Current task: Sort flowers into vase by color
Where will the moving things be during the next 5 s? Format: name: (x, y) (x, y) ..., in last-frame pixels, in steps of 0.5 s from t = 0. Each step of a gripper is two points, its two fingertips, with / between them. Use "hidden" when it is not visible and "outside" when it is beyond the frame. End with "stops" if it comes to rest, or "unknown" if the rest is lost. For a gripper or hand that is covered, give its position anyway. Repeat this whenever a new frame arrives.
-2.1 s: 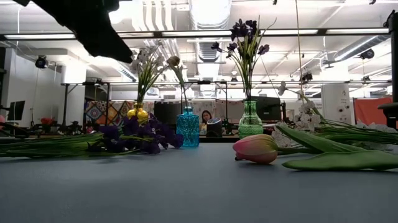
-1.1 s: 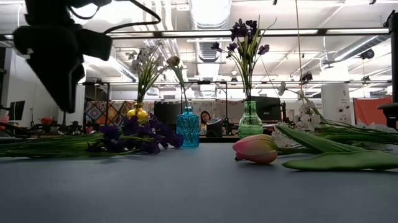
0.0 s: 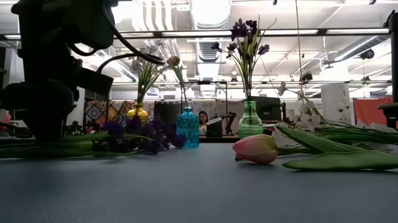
purple flower bunch: (112, 141) (121, 139) (124, 96) (151, 16) (158, 5) (191, 3) (196, 3) (228, 3) (261, 6) (268, 15) (263, 24)
robot's left gripper: (56, 151)/(53, 158) (49, 147)/(49, 147) (56, 108)/(56, 108) (112, 8)/(112, 8) outside outside outside (189, 4)/outside (157, 2)/outside (145, 17)/(146, 14) (142, 18)/(145, 18)
robot's right gripper: outside outside outside outside outside outside outside outside (258, 11)/(258, 11) (265, 34)/(266, 34) (257, 43)/(257, 43)

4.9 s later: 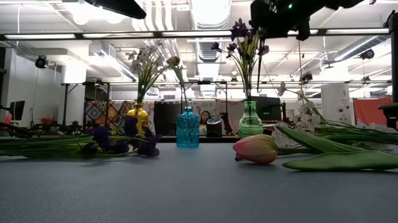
purple flower bunch: (264, 22) (259, 32) (257, 38) (257, 52) (257, 62) (257, 66) stops
robot's left gripper: (143, 18)/(146, 17) (142, 19)/(145, 19) (142, 19)/(145, 19) (142, 19)/(145, 19) (142, 19)/(145, 19) (142, 20)/(144, 19) (138, 28)/(136, 20) (117, 61)/(114, 51) (123, 67)/(119, 59) (130, 61)/(126, 52) (130, 61)/(125, 53)
robot's right gripper: (258, 39)/(259, 39) (252, 48)/(252, 48) (250, 54)/(251, 54) (249, 61)/(256, 62) (251, 61)/(265, 63) (256, 56)/(272, 62) (266, 66)/(283, 74) (270, 65)/(283, 77) (302, 53)/(299, 76) (333, 64)/(307, 92) (374, 120)/(330, 125)

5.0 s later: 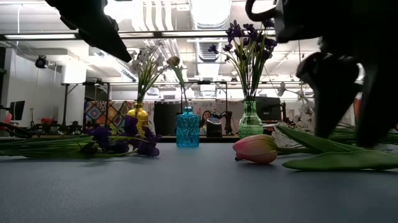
pink tulip: (323, 152) (323, 152) (322, 152) (259, 79) (194, 15) (177, 7) (180, 28) (182, 31) (182, 38) (182, 45) (180, 63)
robot's left gripper: (130, 61)/(125, 53) (130, 61)/(125, 53) (130, 61)/(125, 53) (118, 53)/(109, 42) (110, 63)/(100, 53) (92, 72)/(81, 66) (89, 75)/(79, 70) stops
robot's right gripper: (374, 120)/(330, 125) outside/(382, 149) (393, 150)/(393, 150) (276, 77)/(276, 77) outside outside (179, 30)/(179, 31) (180, 32)/(180, 32) (180, 36)/(180, 36) (180, 41)/(180, 41) (179, 45)/(183, 47)

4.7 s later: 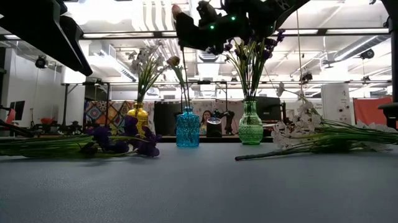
pink tulip: (182, 48) (179, 73) (178, 77) stops
white flower bunch: (336, 130) (336, 130) (336, 130) (336, 130) (336, 130) (335, 130) (334, 131) (333, 132) (332, 125) (333, 109) (284, 36)
robot's left gripper: (90, 75)/(81, 71) (90, 75)/(81, 71) (93, 73)/(85, 68) (110, 54)/(103, 42) (138, 34)/(130, 17) (179, 58)/(178, 52) (177, 54)/(175, 50) (180, 54)/(180, 53) (180, 54)/(180, 53) (183, 52)/(179, 46) (203, 10)/outside
robot's right gripper: (180, 44)/(180, 44) (179, 49)/(186, 51) (171, 26)/(180, 29) (208, 9)/(208, 18) (302, 12)/(291, 29) (356, 18)/(349, 34) (376, 96)/(380, 92) (376, 137)/(380, 129) (371, 140)/(372, 138) (362, 109)/(362, 109) (274, 27)/(274, 28)

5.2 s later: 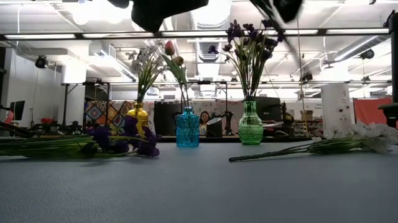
white flower bunch: (264, 7) (211, 5) (201, 6) (195, 7) (172, 8) (151, 14) (139, 37) (138, 49) (139, 57) (139, 62) (138, 69)
robot's left gripper: outside (203, 14)/outside (209, 4)/outside (206, 10)/(207, 9) outside (155, 26)/(155, 26) (141, 59)/(141, 59) (147, 70)/(147, 70) (144, 78)/(144, 78) (141, 82)/(143, 82) (129, 93)/(136, 93)

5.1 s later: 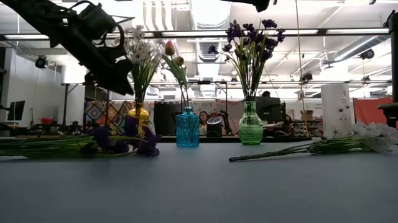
robot's left gripper: (125, 96)/(132, 96) (97, 101)/(106, 100) (95, 80)/(104, 75) (88, 74)/(89, 63) (56, 95)/(51, 84) (34, 121)/(24, 114) (26, 130)/(15, 127) (15, 133)/outside (7, 152)/outside outside outside
robot's right gripper: outside outside (233, 23)/(235, 33) (267, 42)/(264, 55) (299, 62)/(296, 73) (307, 65)/(303, 76) stops

